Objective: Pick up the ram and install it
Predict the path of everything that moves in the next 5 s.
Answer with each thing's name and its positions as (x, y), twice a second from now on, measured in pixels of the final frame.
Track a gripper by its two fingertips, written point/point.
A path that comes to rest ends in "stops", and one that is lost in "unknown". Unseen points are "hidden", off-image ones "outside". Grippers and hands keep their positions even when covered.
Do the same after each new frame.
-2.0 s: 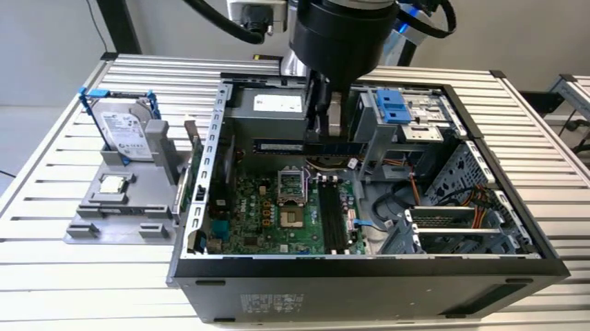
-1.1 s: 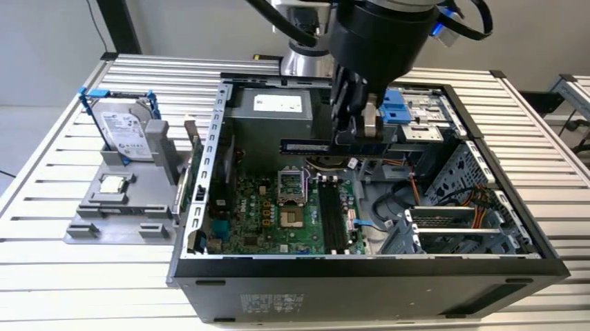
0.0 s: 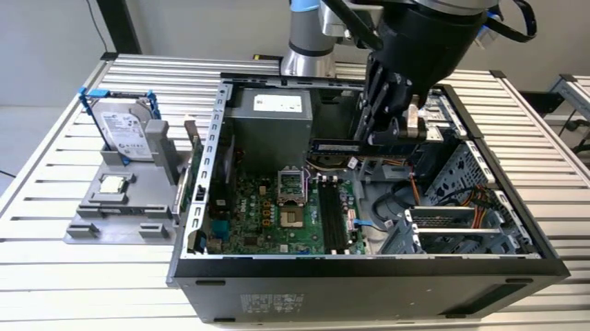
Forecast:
RAM module: (365, 148) (369, 147) (370, 144) (369, 138) (367, 133) (366, 129) stops
gripper: (365, 148)/(365, 148) (371, 148)/(371, 148) (371, 146)/(371, 146) (368, 137)/(368, 137) (367, 132)/(367, 132) (366, 128)/(366, 128) stops

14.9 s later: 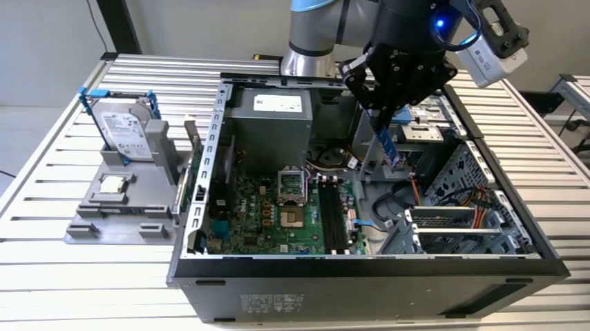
RAM module: (381, 131) (381, 132) (380, 133) (380, 135) (379, 136) (379, 136) (378, 137) (377, 139) (376, 143) (374, 147) (372, 151)
gripper: (378, 126)/(378, 126) (378, 126)/(378, 126) (378, 128)/(378, 128) (376, 131)/(376, 131) (376, 131)/(376, 131) (376, 131)/(376, 131) (376, 132)/(376, 132) (376, 133)/(376, 133) (375, 138)/(375, 138) (373, 142)/(373, 142) (371, 147)/(371, 147)

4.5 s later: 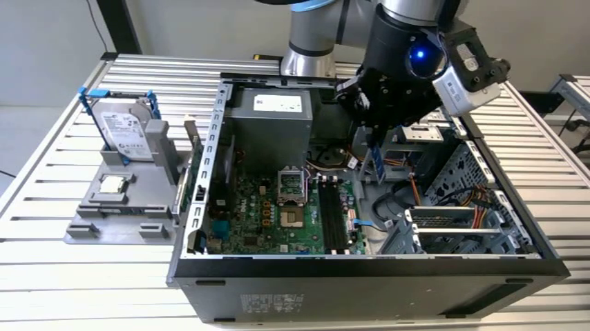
RAM module: (374, 147) (372, 151) (370, 154) (368, 157) (366, 161) (364, 165) (363, 169) (361, 174) (358, 178) (356, 182) (354, 186)
gripper: (373, 142)/(373, 142) (371, 147)/(371, 147) (370, 151)/(370, 151) (367, 155)/(367, 155) (365, 158)/(365, 158) (364, 160)/(364, 160) (363, 164)/(363, 164) (361, 168)/(361, 168) (358, 172)/(358, 172) (355, 176)/(355, 176) (354, 181)/(354, 181)

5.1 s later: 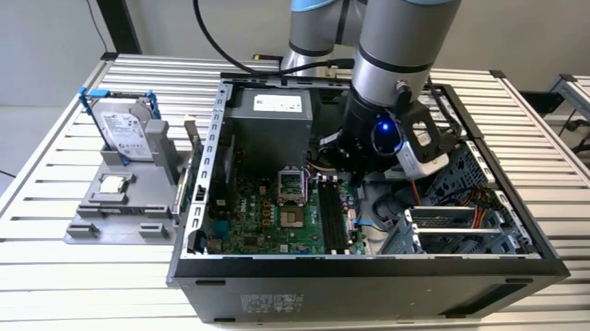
RAM module: (353, 187) (352, 191) (350, 196) (348, 200) (347, 204) (346, 206) (346, 207) (345, 209) stops
gripper: (354, 183)/(354, 183) (353, 188)/(353, 188) (351, 195)/(351, 195) (350, 197)/(350, 197) (349, 200)/(349, 200) (348, 202)/(348, 202) (347, 204)/(347, 204) (346, 205)/(346, 205) stops

